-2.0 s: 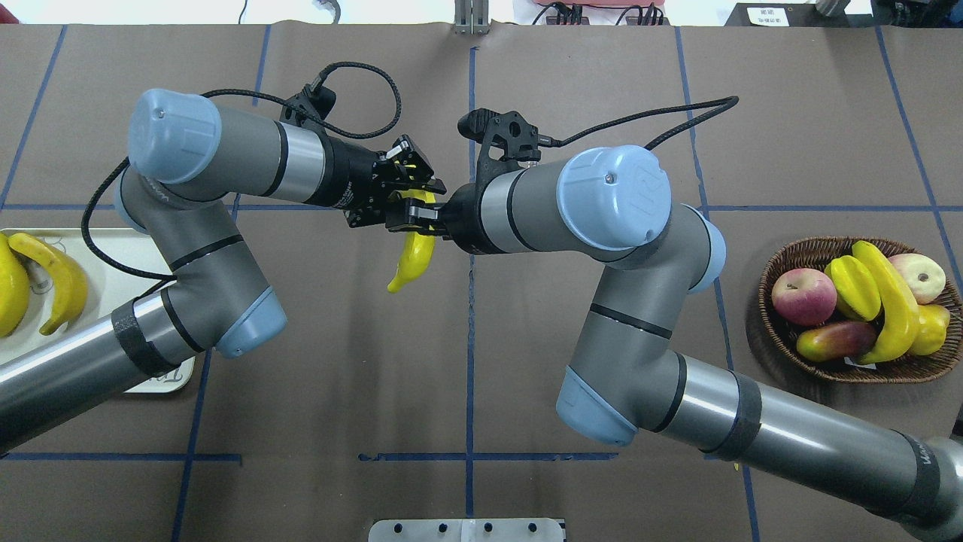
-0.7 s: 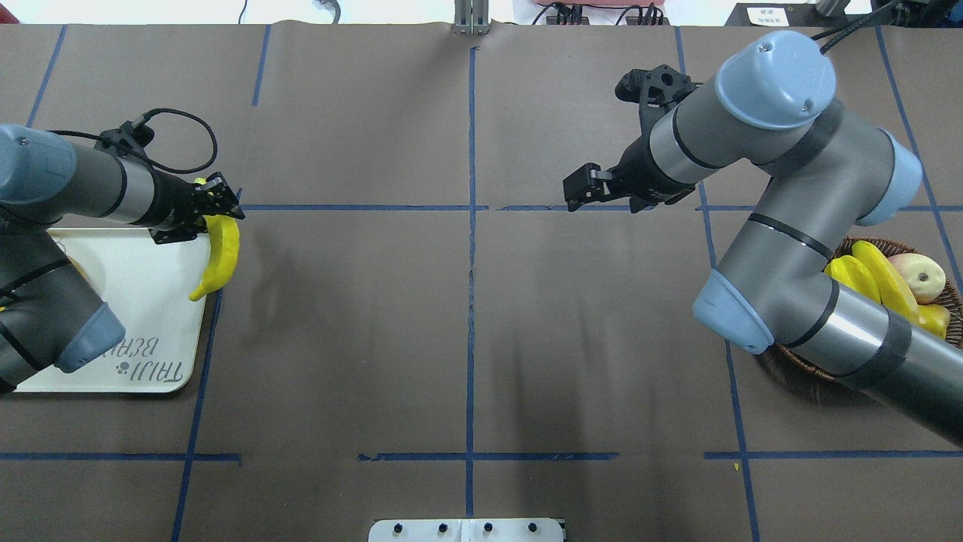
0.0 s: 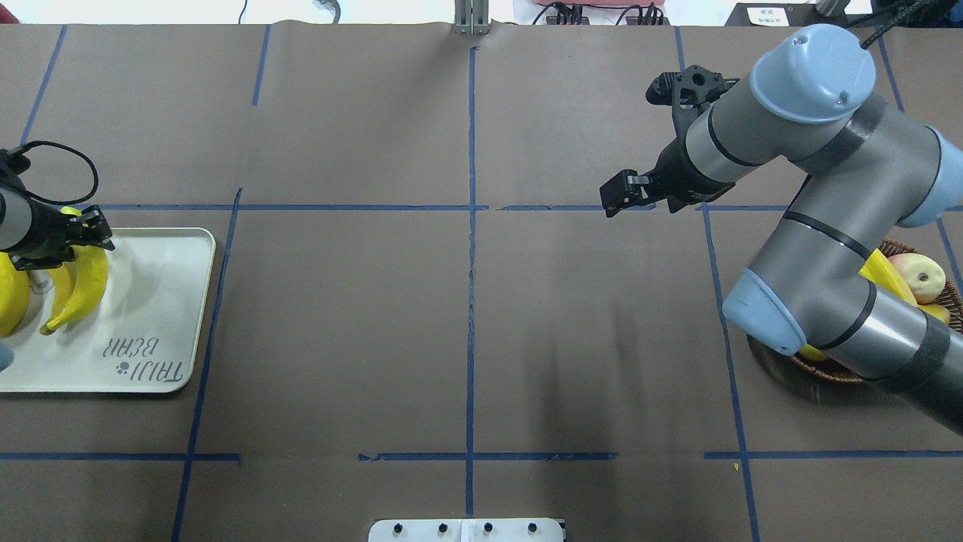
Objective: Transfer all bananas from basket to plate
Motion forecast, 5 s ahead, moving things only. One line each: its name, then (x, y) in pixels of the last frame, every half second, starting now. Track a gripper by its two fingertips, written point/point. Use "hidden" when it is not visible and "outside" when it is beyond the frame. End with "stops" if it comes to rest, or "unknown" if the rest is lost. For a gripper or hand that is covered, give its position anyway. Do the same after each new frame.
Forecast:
robot's left gripper: (95, 255)/(113, 245) (58, 268)/(108, 242) (71, 231)/(120, 202) (91, 211)/(140, 181) stops
robot's right gripper: (608, 212)/(666, 208) (616, 209)/(674, 205) (696, 233)/(756, 218) (822, 272)/(879, 249) (864, 278)/(917, 267) (872, 288)/(913, 282) (879, 300)/(921, 295) (876, 299)/(913, 295) (872, 296)/(906, 293) (872, 302)/(906, 298) (871, 306)/(906, 302)

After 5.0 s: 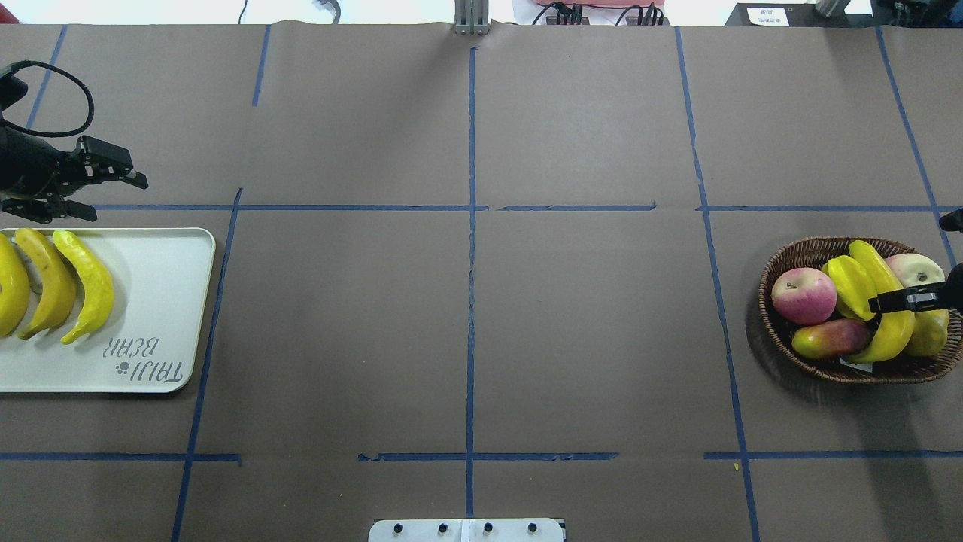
larger yellow banana: (889, 301) (888, 300) (890, 299) (885, 286) (827, 263) (696, 243) (565, 224) (485, 219) (446, 227) (417, 234) (415, 235)
robot's left gripper: (97, 214)/(145, 185) (97, 214)/(145, 185) (99, 216)/(147, 187) (102, 217)/(149, 188) (117, 211)/(164, 180) (157, 188)/(200, 150) (229, 171)/(268, 124) (313, 179)/(355, 135) (349, 191)/(394, 156) (373, 191)/(416, 158) (400, 207)/(430, 184)
robot's right gripper: (871, 306)/(905, 302) (871, 307)/(894, 304) (880, 305)/(903, 302) (886, 298)/(911, 294) (806, 257)/(831, 250) (668, 238)/(692, 231) (545, 226)/(571, 224) (457, 220)/(483, 217) (423, 232)/(449, 225) (410, 235)/(437, 227) (406, 234)/(433, 226)

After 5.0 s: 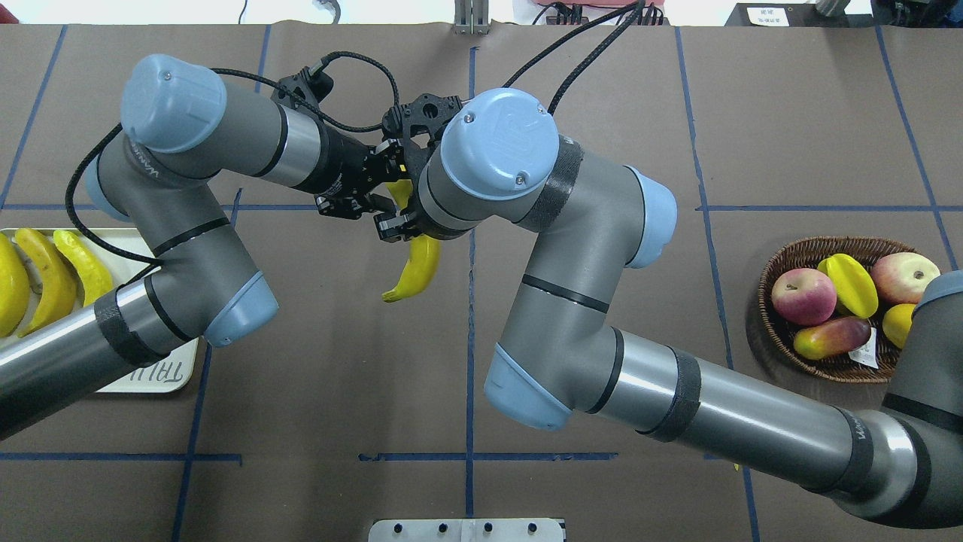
larger yellow banana: (415, 235) (414, 236) (413, 236) (339, 228) (213, 251) (159, 271) (129, 287) stops
robot's left gripper: (400, 207)/(430, 184) (409, 204)/(425, 192) (404, 202)/(419, 190) (336, 196)/(351, 183) (212, 210)/(226, 197) (126, 250)/(142, 240) (91, 253)/(122, 237) outside/(48, 199) outside outside outside
robot's right gripper: (406, 234)/(433, 227) (406, 233)/(435, 225) (391, 232)/(455, 215) (457, 220)/(520, 206) (550, 207)/(611, 195) (575, 200)/(635, 185) (580, 194)/(640, 179) (649, 177)/(708, 159) (791, 169)/(843, 143) (942, 201)/outside outside

